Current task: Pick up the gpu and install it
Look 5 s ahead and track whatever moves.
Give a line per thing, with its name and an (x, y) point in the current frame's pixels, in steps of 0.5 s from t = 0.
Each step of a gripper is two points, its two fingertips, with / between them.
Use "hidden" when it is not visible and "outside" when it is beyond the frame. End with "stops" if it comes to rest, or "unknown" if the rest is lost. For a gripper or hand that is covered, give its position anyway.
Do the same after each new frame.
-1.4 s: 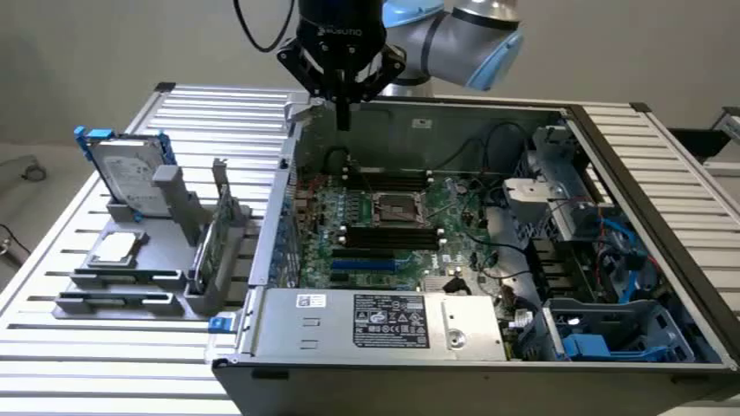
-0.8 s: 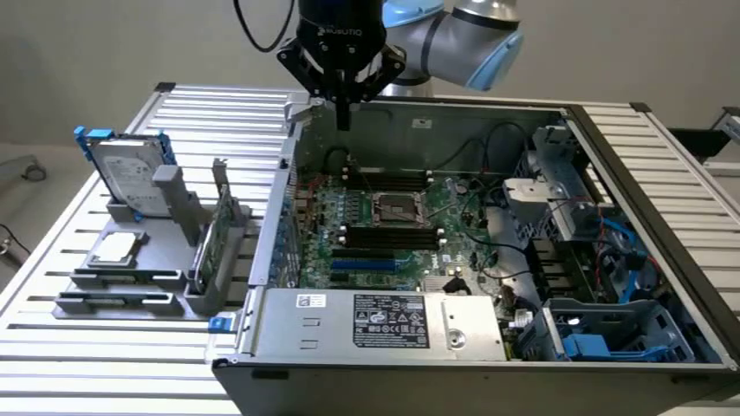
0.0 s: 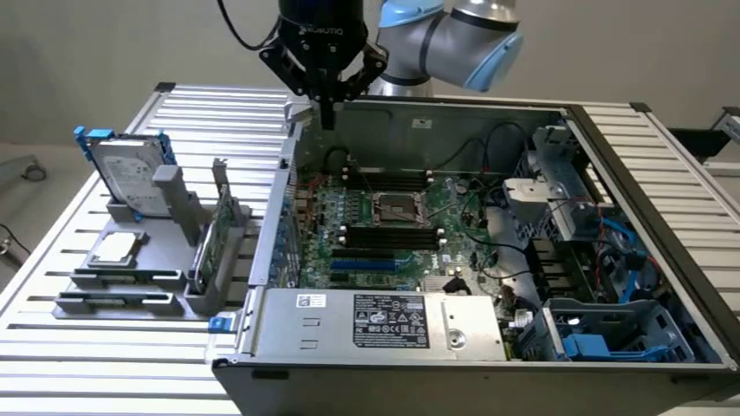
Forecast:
gripper: (328, 124)/(327, 124) (309, 124)/(309, 124) (290, 125)/(290, 124) (273, 126)/(273, 126) (261, 128)/(260, 128) (254, 130)/(254, 130) (253, 132)/(252, 132) (251, 134)/(250, 134) (242, 136)/(241, 136) (227, 139)/(226, 139) (211, 142)/(210, 142)

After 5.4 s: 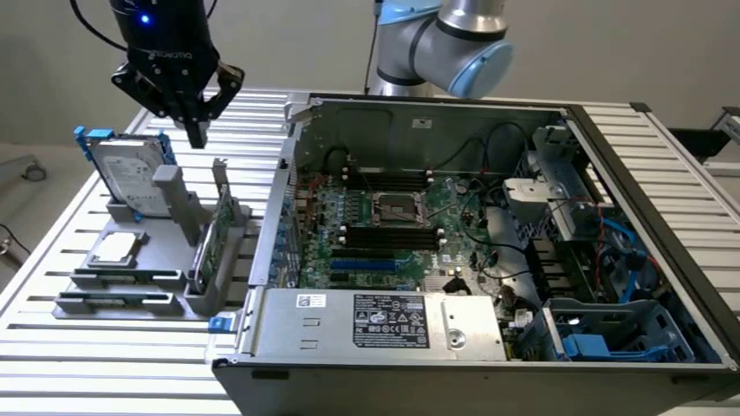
gripper: (200, 145)/(199, 145) (193, 149)/(192, 149) (188, 152)/(188, 152) (187, 154)/(187, 154) (187, 155)/(186, 155) (187, 155)/(186, 155) (187, 155)/(186, 155) (194, 155)/(179, 155) (199, 160)/(175, 161) (201, 169)/(178, 169) (203, 177)/(181, 176)

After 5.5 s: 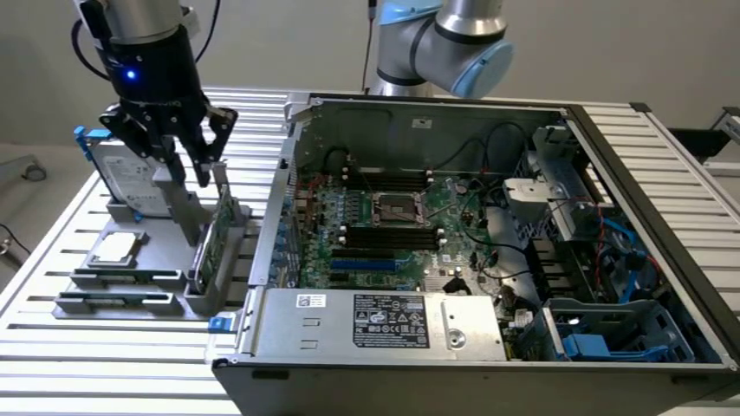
gripper: (205, 184)/(183, 183) (207, 190)/(185, 189) (208, 195)/(187, 194) (209, 200)/(188, 199) (211, 206)/(190, 205) (212, 212)/(191, 211) (213, 218)/(193, 217) (216, 224)/(195, 223) (220, 229)/(200, 228) stops

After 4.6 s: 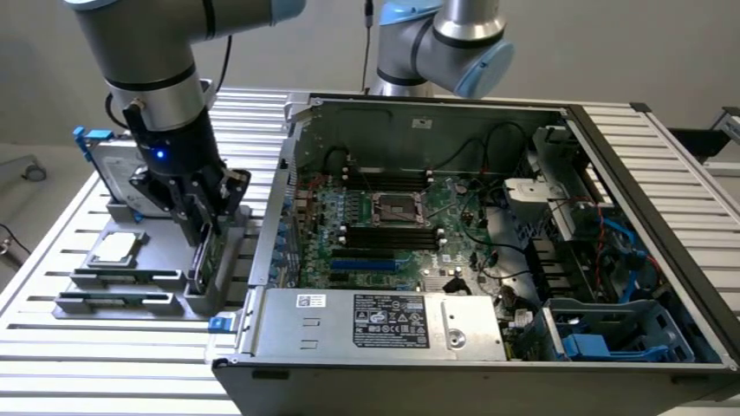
gripper: (221, 230)/(200, 229) (220, 232)/(200, 231) (221, 234)/(201, 233) (221, 234)/(201, 233) (221, 233)/(201, 232) (221, 233)/(201, 232) (219, 233)/(202, 233) (217, 233)/(204, 233) (217, 233)/(204, 233) (215, 227)/(202, 227) (210, 215)/(197, 215)

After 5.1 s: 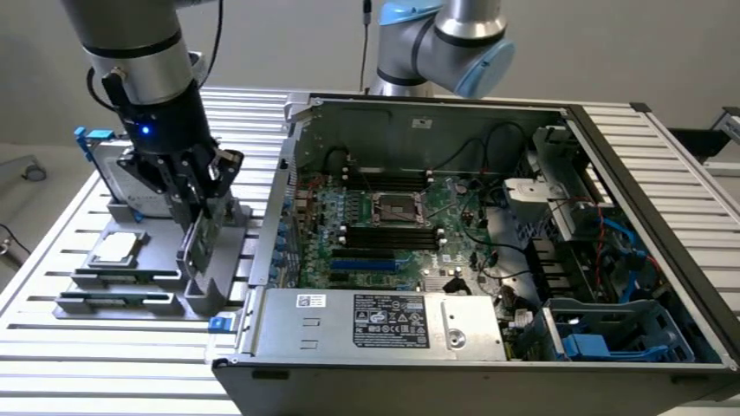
green graphics card: (203, 226) (198, 214) (194, 200) (190, 186) (197, 173) (212, 160) (229, 152) (249, 146) (269, 141) (290, 142) (312, 146)
gripper: (209, 213)/(196, 212) (205, 200)/(191, 199) (201, 185)/(187, 184) (197, 169)/(182, 168) (204, 154)/(189, 153) (220, 137)/(204, 136) (237, 120)/(220, 119) (257, 115)/(241, 114) (280, 115)/(263, 114) (302, 119)/(286, 118) (325, 126)/(309, 125)

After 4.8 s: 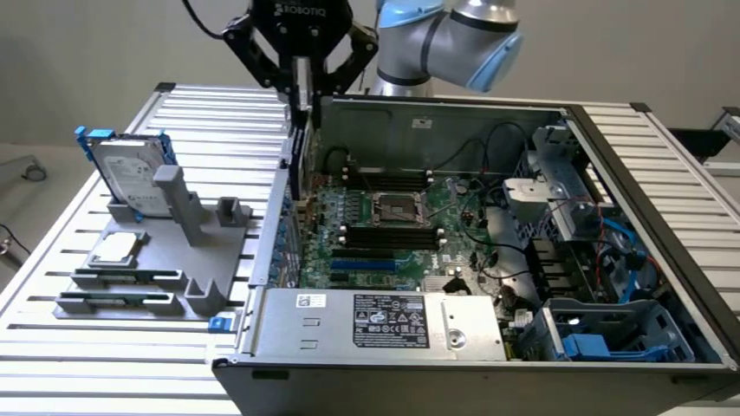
green graphics card: (302, 143) (326, 150) (350, 158) (371, 165) (392, 170) (394, 171) (397, 172) (399, 172) (401, 173) (404, 174) (407, 175)
gripper: (316, 123)/(300, 122) (338, 130)/(322, 129) (359, 138)/(344, 137) (379, 145)/(364, 144) (399, 149)/(384, 148) (406, 153)/(392, 152) stops

